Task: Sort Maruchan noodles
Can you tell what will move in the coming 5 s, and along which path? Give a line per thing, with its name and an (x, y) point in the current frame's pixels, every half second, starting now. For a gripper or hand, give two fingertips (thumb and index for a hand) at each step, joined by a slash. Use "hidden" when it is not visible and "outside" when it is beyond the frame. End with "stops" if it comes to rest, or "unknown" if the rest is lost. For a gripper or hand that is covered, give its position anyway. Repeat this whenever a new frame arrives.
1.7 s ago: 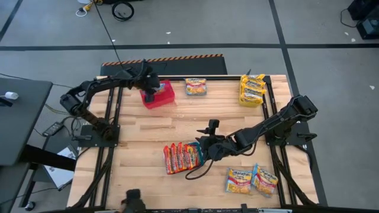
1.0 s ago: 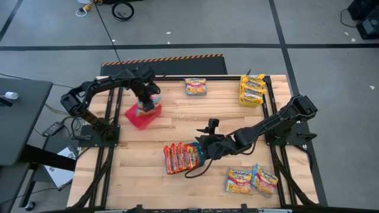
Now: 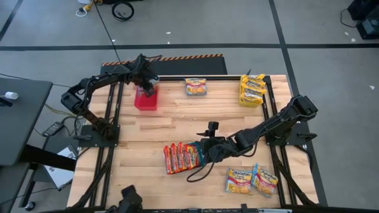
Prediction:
blue noodle packet: (148, 87) (152, 85) (150, 84) (148, 83) (146, 82) (144, 79) stops
blue noodle packet: (195, 86) (195, 86) (195, 86) (195, 86) (195, 86) (195, 86) (195, 86) (195, 86) (188, 106) (184, 123) (184, 126)
hand on the left: outside (123, 203)/(127, 190) (121, 202)/(124, 188) (120, 201)/(121, 186) (119, 200)/(117, 184) (117, 200)/(113, 184) outside outside outside outside outside
robot's left gripper: (151, 84)/(153, 87) (156, 82)/(156, 86) (148, 75)/(149, 82) (145, 69)/(147, 78) (144, 73)/(147, 83) (144, 64)/(148, 73) (149, 82)/(153, 92) (156, 106)/(159, 116) (168, 109)/(170, 119) (175, 110)/(178, 119) (177, 114)/(181, 121)
robot's right gripper: (196, 142)/(197, 134) (197, 146)/(198, 139) (197, 148)/(198, 140) (197, 144)/(198, 136) (195, 132)/(197, 125) (194, 116)/(197, 110) (199, 101)/(199, 95) (200, 96)/(201, 92) (195, 112)/(195, 112) (192, 128)/(192, 127) (192, 128)/(192, 128)

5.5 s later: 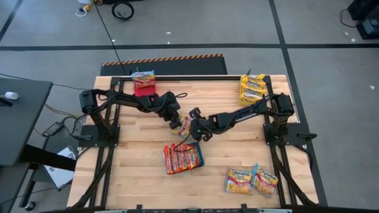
blue noodle packet: (181, 126) (182, 127) (155, 103) (144, 89) (143, 87) (147, 86) stops
blue noodle packet: (239, 181) (239, 181) (239, 181) (239, 181) (239, 181) (239, 181) (239, 181) (239, 181) (239, 181) (239, 179) (237, 172)
robot's left gripper: (178, 120)/(182, 125) (180, 119)/(181, 122) (161, 98)/(161, 98) (144, 76)/(144, 76) (147, 78)/(147, 78) (148, 78)/(148, 80) (142, 83)/(144, 89) (162, 147)/(161, 155) (166, 166)/(165, 175) (178, 167)/(178, 178) (184, 160)/(184, 173)
robot's right gripper: (193, 123)/(193, 122) (192, 121)/(191, 119) (196, 111)/(196, 106) (204, 121)/(204, 117) (208, 130)/(209, 125) (206, 136)/(206, 132) (205, 143)/(205, 139) (198, 178)/(197, 174) (225, 207)/(223, 203) (243, 197)/(242, 193) (235, 173)/(234, 168)

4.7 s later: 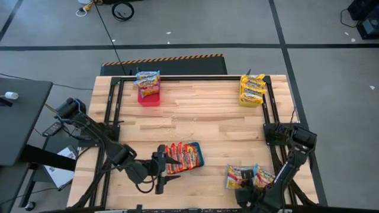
blue noodle packet: (239, 177) (235, 168) (231, 158) (223, 154) (215, 150) (211, 147) (210, 148) (209, 148) (207, 142) (206, 133) (204, 126)
robot's left gripper: (181, 164)/(181, 176) (185, 160)/(184, 172) (183, 155)/(183, 166) (177, 139)/(178, 150) (184, 138)/(183, 149) (180, 136)/(180, 145) (170, 129)/(170, 138) (166, 125)/(167, 134) (163, 125)/(165, 135) (163, 120)/(167, 129) (189, 118)/(193, 129)
robot's right gripper: (243, 190)/(242, 186) (241, 166)/(241, 161) (243, 165)/(242, 159) (233, 148)/(233, 142) (232, 149)/(234, 139) (226, 145)/(228, 135) (205, 144)/(203, 134) (207, 146)/(205, 141) (209, 133)/(209, 132) (208, 125)/(208, 125) (205, 125)/(205, 125)

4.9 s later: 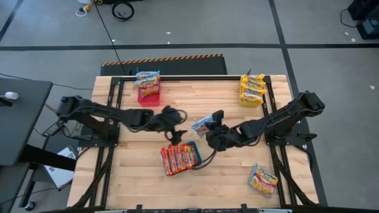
red plastic bin: (149, 93) (149, 93) (149, 93) (149, 93) (151, 93) (154, 94) (156, 94) (151, 94) (147, 93) (142, 94) (139, 96)
blue noodle packet: (148, 79) (148, 79) (148, 79) (148, 79) hidden hidden hidden hidden hidden (129, 82) (126, 84)
blue noodle packet: (147, 87) (147, 87) (147, 87) (147, 87) hidden hidden hidden hidden hidden (133, 86) (130, 88)
blue noodle packet: (204, 125) (204, 130) (199, 127) (184, 113) (174, 105) (167, 98) (159, 91) (152, 90) (145, 89) (139, 89) (134, 91)
robot's left gripper: (183, 119)/(187, 130) (198, 125)/(200, 135) (202, 123)/(204, 133) (191, 116)/(191, 120) (144, 83)/(146, 88) (150, 86)/(151, 90) (161, 85)/(162, 89) (155, 84)/(158, 87) (148, 85)/(151, 88) (138, 90)/(143, 92) (124, 90)/(133, 93)
robot's right gripper: (206, 124)/(206, 124) (205, 129)/(205, 129) (201, 128)/(201, 128) (202, 133)/(202, 127) (216, 138)/(216, 131) (213, 140)/(214, 133) (214, 145)/(215, 137) (213, 143)/(214, 135) (213, 144)/(213, 137) (211, 142)/(212, 134) (212, 143)/(212, 133)

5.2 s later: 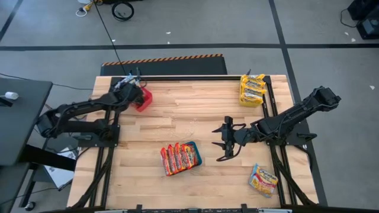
blue noodle packet: (264, 180) (264, 180) (264, 180) hidden hidden hidden (211, 113) (210, 112) (190, 108) (175, 105) (173, 105)
robot's left gripper: (124, 90)/(134, 93) (127, 91)/(138, 94) (145, 108)/(152, 117) (159, 121)/(161, 135) (155, 118)/(159, 128) (157, 120)/(160, 129) (158, 117)/(161, 125) (148, 110)/(151, 120) (139, 116)/(144, 121) (159, 102)/(165, 105) (167, 99)/(170, 104)
robot's right gripper: (212, 143)/(212, 133) (214, 147)/(213, 134) (226, 165)/(223, 152) (255, 180)/(253, 167) (270, 202)/(273, 190) (248, 170)/(253, 161) (200, 114)/(204, 105) (215, 109)/(220, 101) (220, 118)/(220, 109) (200, 111)/(201, 101) (204, 113)/(207, 103)

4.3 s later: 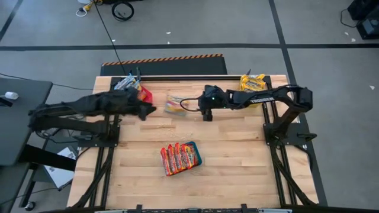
blue noodle packet: (176, 105) (174, 105) (171, 105) (167, 104) (155, 100) (144, 95) (137, 95) (136, 100) stops
robot's left gripper: (152, 105)/(157, 108) (168, 100)/(173, 103) (169, 89)/(170, 95) (167, 99)/(168, 103) (172, 107)/(173, 109) (160, 94)/(160, 94) (128, 82)/(128, 82) (132, 96)/(132, 96) (135, 105)/(137, 105) (135, 100)/(141, 104) (152, 103)/(158, 105)
robot's right gripper: (197, 110)/(197, 100) (205, 115)/(206, 104) (202, 119)/(205, 110) (200, 126)/(204, 118) (202, 120)/(205, 110) (214, 101)/(217, 90) (211, 103)/(213, 93) (212, 100)/(216, 91) (212, 99)/(216, 90) (209, 106)/(211, 97) (206, 109)/(208, 100)

